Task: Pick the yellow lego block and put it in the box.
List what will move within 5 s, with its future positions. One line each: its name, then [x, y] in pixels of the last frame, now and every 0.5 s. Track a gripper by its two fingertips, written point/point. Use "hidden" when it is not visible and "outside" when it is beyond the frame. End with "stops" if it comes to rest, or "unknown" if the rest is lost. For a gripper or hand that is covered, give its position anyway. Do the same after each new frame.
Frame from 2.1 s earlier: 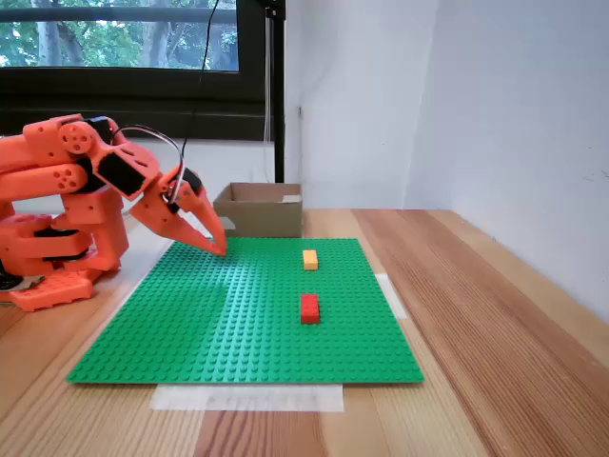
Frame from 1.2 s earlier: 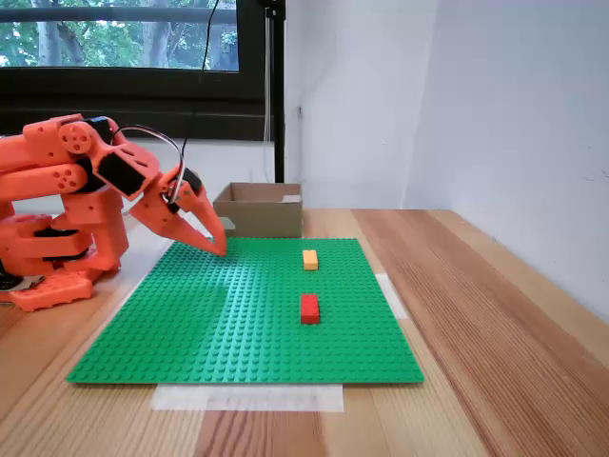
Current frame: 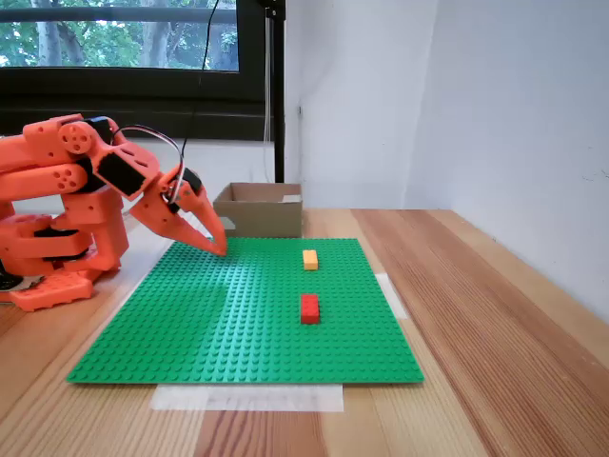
gripper: [226, 255]/[226, 255] [226, 256]/[226, 256] [225, 256]/[225, 256] [225, 257]/[225, 257] [218, 249]/[218, 249] [222, 230]/[223, 229] [233, 222]/[234, 221] [252, 208]/[253, 208] [270, 206]/[271, 205] [286, 206]/[288, 205] [300, 211]/[302, 210]

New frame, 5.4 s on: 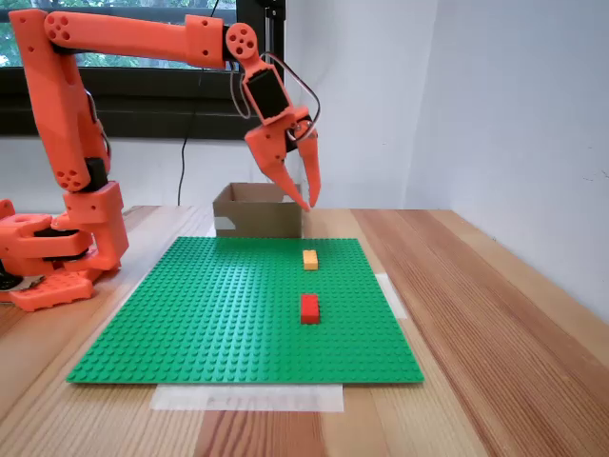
gripper: [310, 210]/[312, 210] [316, 218]/[318, 218] [317, 224]/[319, 223] [312, 238]/[321, 236] [300, 245]/[317, 242] [296, 251]/[321, 248] [298, 254]/[324, 251] [296, 256]/[321, 254] stops

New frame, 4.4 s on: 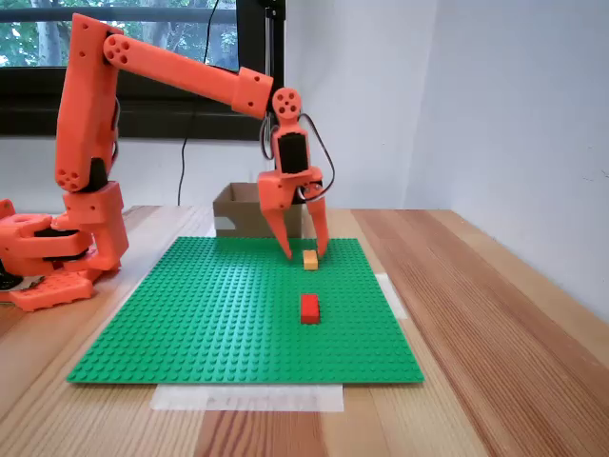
yellow lego block: [310, 260] [310, 260] [310, 260] [310, 260] [310, 260] [310, 260] [310, 260] [310, 260] [309, 260] [310, 252] [310, 242]
gripper: [292, 263]/[317, 261] [295, 259]/[319, 257] [296, 259]/[319, 257] [296, 261]/[318, 259] [299, 265]/[319, 263] [301, 266]/[319, 265] [301, 266]/[316, 265] [303, 266]/[315, 264] [303, 267]/[313, 266] [305, 259]/[315, 257] [305, 250]/[315, 248]

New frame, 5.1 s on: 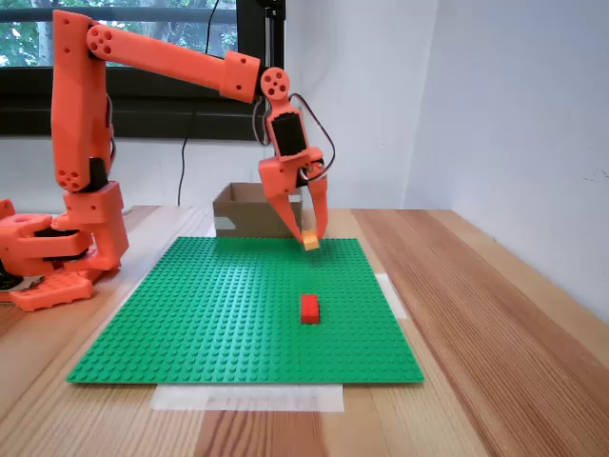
yellow lego block: [310, 240] [304, 218] [291, 190] [281, 171] [270, 164] [260, 162] [256, 166] [262, 170] [255, 174] [259, 192] [265, 203]
gripper: [305, 247]/[316, 245] [300, 225]/[310, 222] [289, 197]/[299, 193] [279, 178]/[288, 173] [268, 170]/[278, 165] [257, 167]/[266, 162] [252, 170]/[261, 165] [258, 174]/[266, 170] [249, 177]/[256, 174] [255, 196]/[262, 193] [262, 207]/[269, 205]

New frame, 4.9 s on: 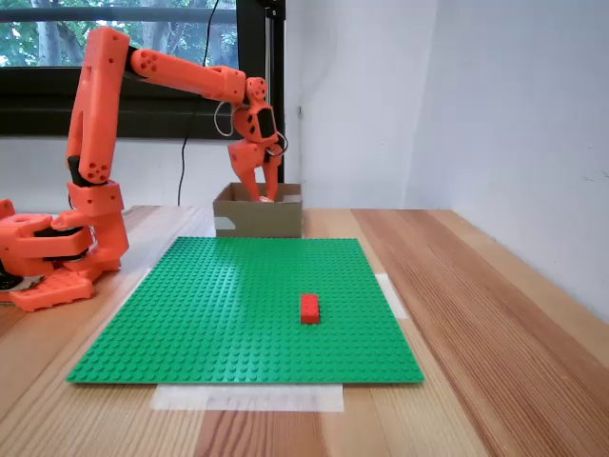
gripper: [261, 208]/[267, 205] [261, 210]/[268, 207] [261, 211]/[273, 207] [259, 199]/[277, 192] [267, 183]/[285, 172] [267, 174]/[284, 160] [270, 190]/[286, 174] [258, 198]/[273, 180] [245, 218]/[258, 203] [238, 235]/[242, 230] [232, 251]/[232, 251]

